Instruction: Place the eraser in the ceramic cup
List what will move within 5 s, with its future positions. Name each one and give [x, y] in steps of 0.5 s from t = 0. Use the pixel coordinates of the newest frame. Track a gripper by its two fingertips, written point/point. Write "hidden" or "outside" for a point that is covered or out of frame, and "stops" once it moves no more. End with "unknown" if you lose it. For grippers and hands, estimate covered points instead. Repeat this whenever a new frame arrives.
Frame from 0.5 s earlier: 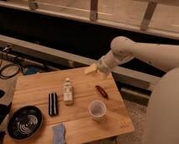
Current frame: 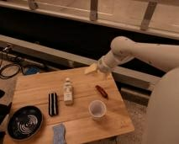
robot's right gripper: [85, 75]/[102, 77] [85, 75]/[102, 77] [85, 75]/[102, 77] [81, 74]/[99, 77] [79, 75]/[96, 77] [73, 75]/[91, 76] [66, 76]/[85, 76] [60, 78]/[79, 77] [52, 81]/[71, 79] [43, 84]/[63, 81] [39, 86]/[59, 82]

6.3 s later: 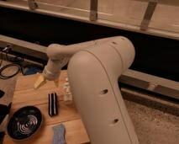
robot's right gripper: [36, 90]/[55, 87] [33, 93]/[53, 89] [33, 96]/[52, 92] [35, 96]/[54, 91] [42, 96]/[59, 93] [43, 98]/[60, 97] [37, 101]/[55, 97] [38, 103]/[57, 96] [43, 101]/[61, 96] [43, 97]/[61, 94] [40, 98]/[58, 93]

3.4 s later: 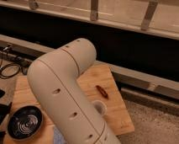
robot's right gripper: [38, 103]/[56, 96] [42, 101]/[60, 96] [44, 97]/[62, 94] [41, 97]/[58, 93] [40, 101]/[57, 96] [39, 102]/[56, 97] [43, 101]/[53, 98] [49, 101]/[50, 101] [48, 99]/[49, 99] [44, 87]/[45, 86] [44, 73]/[46, 72]

